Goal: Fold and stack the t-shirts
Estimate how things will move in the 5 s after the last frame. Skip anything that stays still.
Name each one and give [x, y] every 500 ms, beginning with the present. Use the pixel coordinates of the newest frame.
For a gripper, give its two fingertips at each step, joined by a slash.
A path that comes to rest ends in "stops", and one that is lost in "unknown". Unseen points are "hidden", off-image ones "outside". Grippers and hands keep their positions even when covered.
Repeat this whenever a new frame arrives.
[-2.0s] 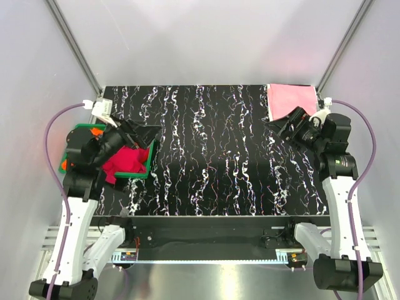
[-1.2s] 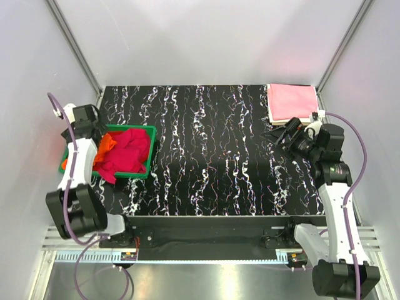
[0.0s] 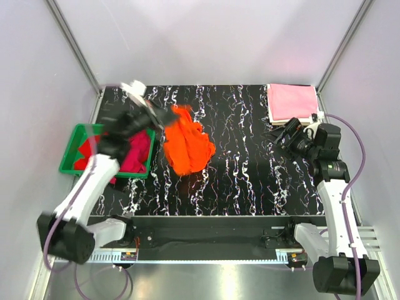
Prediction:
orange t-shirt: [188, 144] [192, 152] [191, 152] [191, 152] [219, 122] [220, 138] [220, 133] [222, 122] [223, 145] [220, 150] [220, 150]
robot's left gripper: [181, 116]/[181, 116] [195, 165]/[195, 165] [174, 163]/[174, 163] [172, 163]/[172, 163] [155, 106]/[155, 106] [166, 122]/[166, 122] [160, 83]/[160, 83] [163, 114]/[163, 114] [183, 190]/[186, 189] [179, 180]/[189, 178] [176, 181]/[187, 180]
robot's right gripper: [263, 136]/[273, 147] [256, 156]/[263, 163] [221, 152]/[229, 158] [215, 146]/[217, 148] [267, 109]/[267, 109] [291, 124]/[291, 124] [288, 90]/[288, 90] [292, 87]/[292, 87] [287, 154]/[291, 157] [274, 149]/[277, 152] [270, 149]/[273, 154]

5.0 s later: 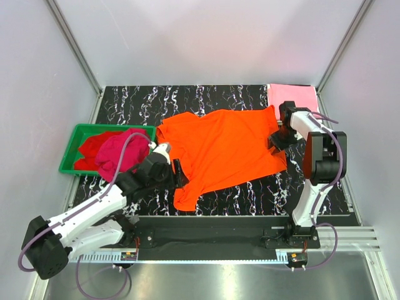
orange t-shirt: [220, 150] [220, 150] [221, 149] [223, 143] [226, 138] [239, 143] [244, 172] [239, 107] [245, 94] [234, 132] [230, 147]
robot's left gripper: [175, 181]/[188, 181] [177, 190]/[189, 191] [176, 192]/[185, 193] [178, 190]/[178, 190] [178, 152]/[178, 152] [147, 116]/[147, 116] [159, 92]/[159, 92] [166, 46]/[166, 46] [161, 75]/[161, 75] [167, 162]/[167, 162] [167, 173]/[167, 173]
robot's right gripper: [270, 150]/[273, 154] [272, 156]/[272, 156] [275, 156]/[275, 156] [274, 158]/[274, 158] [290, 133]/[290, 133] [354, 126]/[354, 126] [336, 104]/[336, 104] [338, 36]/[338, 36] [350, 71]/[350, 71] [313, 156]/[313, 156] [310, 179]/[310, 179]

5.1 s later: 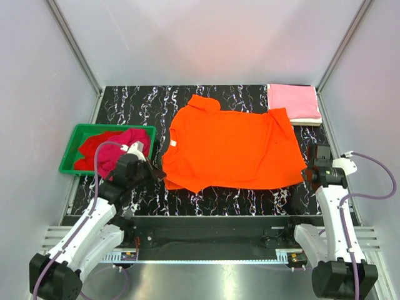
orange t-shirt: [231, 148] [227, 132] [226, 129] [235, 132] [246, 77] [247, 77] [231, 136] [230, 143] [229, 144] [229, 147] [228, 148]
robot's left gripper: [165, 174]/[165, 174] [147, 93]/[147, 93] [118, 71]/[118, 71] [148, 58]/[148, 58] [147, 17]/[147, 17] [156, 79]/[156, 79] [162, 168]/[162, 168] [161, 175]/[161, 175] [159, 180]/[159, 180] [164, 191]/[164, 191] [158, 191]/[158, 191]
robot's right gripper: [310, 179]/[310, 179] [335, 102]/[335, 102] [363, 95]/[363, 95] [340, 82]/[340, 82] [351, 24]/[351, 24] [345, 69]/[345, 69] [309, 170]/[309, 170] [307, 182]/[307, 182] [307, 185]/[307, 185] stops

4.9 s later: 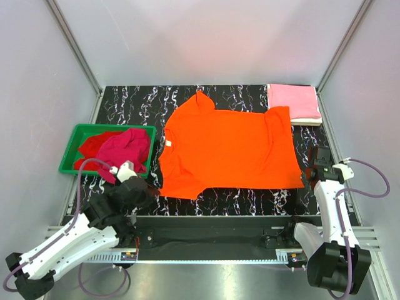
orange t-shirt: [228, 148] [228, 148] [228, 146] [227, 143] [226, 141] stops
robot's left gripper: [158, 192]/[158, 192] [167, 177]/[167, 177] [165, 151]/[165, 151] [166, 142]/[166, 142] [166, 143]/[166, 143] [167, 136]/[167, 136] [167, 136]/[167, 136] [170, 133]/[170, 133] [178, 125]/[178, 125] [190, 123]/[193, 123] [175, 126]/[186, 125]
robot's right gripper: [308, 186]/[308, 186] [300, 182]/[300, 182] [301, 170]/[301, 170] [300, 161]/[300, 161] [297, 157]/[297, 157] [296, 154]/[296, 154] [296, 152]/[296, 152] [294, 149]/[296, 151] [292, 144]/[296, 149] [287, 146]/[291, 151] [293, 160]/[296, 165]

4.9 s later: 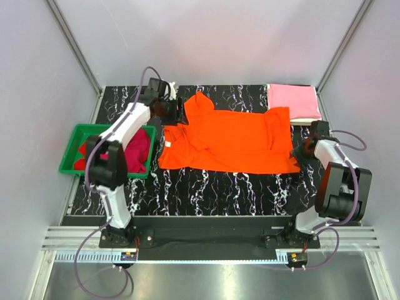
orange t-shirt: [228, 139] [232, 141] [237, 144] [239, 145] [239, 145] [239, 147] [236, 156] stops
robot's left gripper: [178, 125]/[188, 124] [171, 154]/[183, 153] [168, 174]/[179, 173] [171, 179]/[181, 178] [173, 175]/[177, 174] [171, 175]/[171, 175] [163, 183]/[163, 183] [159, 188]/[163, 188] [153, 154]/[165, 153] [174, 145]/[184, 143] [184, 153]/[192, 150]
robot's right gripper: [291, 159]/[295, 164] [294, 167]/[296, 171] [309, 178]/[309, 178] [313, 180]/[313, 180] [313, 181]/[313, 181] [314, 183]/[314, 183] [313, 189]/[313, 189] [312, 191]/[312, 191] [315, 175]/[318, 181] [245, 148]/[253, 149] [211, 169]/[218, 164]

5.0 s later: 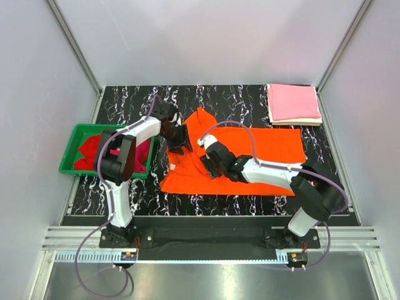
robot's left gripper: [184, 153]/[192, 151] [192, 147]/[192, 147] [195, 146]/[195, 146] [194, 144]/[195, 144] [191, 142]/[193, 141] [179, 146]/[185, 145] [176, 161]/[182, 160] [169, 179]/[175, 178] [174, 156]/[185, 155] [180, 113]/[190, 111] [180, 119]/[190, 117]
robot's right gripper: [210, 170]/[217, 165] [205, 171]/[212, 165] [203, 170]/[208, 165] [212, 162]/[212, 162] [215, 159]/[215, 159] [226, 160]/[230, 159] [225, 155]/[225, 155] [259, 146]/[259, 146] [279, 142]/[280, 144] [290, 130]/[294, 133] [299, 127]/[308, 132]

